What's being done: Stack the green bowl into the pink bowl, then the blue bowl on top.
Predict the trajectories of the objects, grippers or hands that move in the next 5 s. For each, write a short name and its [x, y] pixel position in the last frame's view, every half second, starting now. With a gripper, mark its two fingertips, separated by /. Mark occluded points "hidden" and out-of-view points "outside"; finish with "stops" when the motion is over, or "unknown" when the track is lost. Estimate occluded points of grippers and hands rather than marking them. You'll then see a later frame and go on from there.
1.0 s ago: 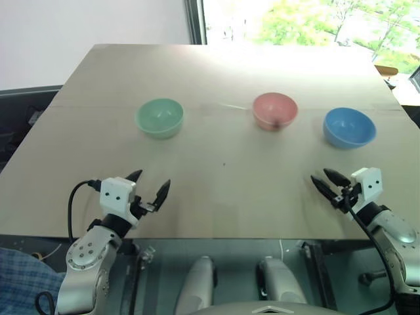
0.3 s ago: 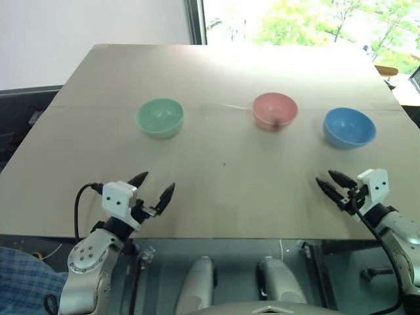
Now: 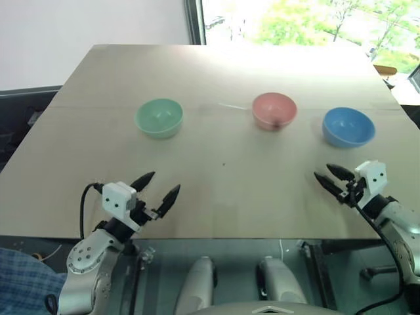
pink bowl: [274, 112] [274, 112] [274, 112] [274, 111] [256, 116] [251, 136] [245, 156] [244, 160] stops
green bowl: [159, 118] [159, 118] [159, 118] [159, 118] [159, 118] [159, 118] [159, 118] [159, 118] [159, 118] [159, 118] [150, 109]
left gripper: [155, 172]/[180, 184] [167, 161]/[191, 177] [173, 164]/[198, 180] [175, 165]/[201, 180] [177, 164]/[203, 180] [179, 162]/[204, 178] [180, 159]/[205, 176] [165, 134]/[187, 153] [153, 114]/[169, 137] [156, 121]/[169, 140] [158, 123]/[167, 132]
right gripper: [326, 165]/[314, 172] [287, 119]/[278, 133] [257, 108]/[252, 123] [261, 119]/[259, 128] [253, 131]/[249, 139] [250, 141]/[248, 161] [246, 152]/[247, 183] [281, 129]/[274, 163] [319, 112]/[304, 144] [316, 116]/[301, 148] [312, 114]/[297, 147]

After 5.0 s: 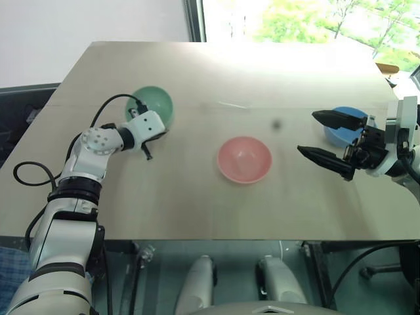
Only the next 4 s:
green bowl: [150, 109] [245, 94] [249, 144] [250, 158] [248, 157] [246, 157] stops
blue bowl: [349, 128] [349, 128] [349, 128] [349, 128] [349, 127] [348, 126] [357, 123] [304, 138] [250, 152]
left gripper: [158, 123]/[167, 132] [241, 121]/[246, 129] [252, 154]/[249, 170] [226, 140]/[223, 164] [185, 130]/[187, 155] [152, 126]/[157, 153] [151, 125]/[156, 155] [155, 126]/[159, 155] [158, 126]/[163, 155]
right gripper: [312, 114]/[297, 147] [304, 110]/[290, 144] [306, 112]/[291, 145] [316, 120]/[300, 146] [327, 129]/[313, 148] [338, 136]/[326, 149] [339, 133]/[335, 140] [297, 138]/[295, 155] [254, 142]/[255, 170]

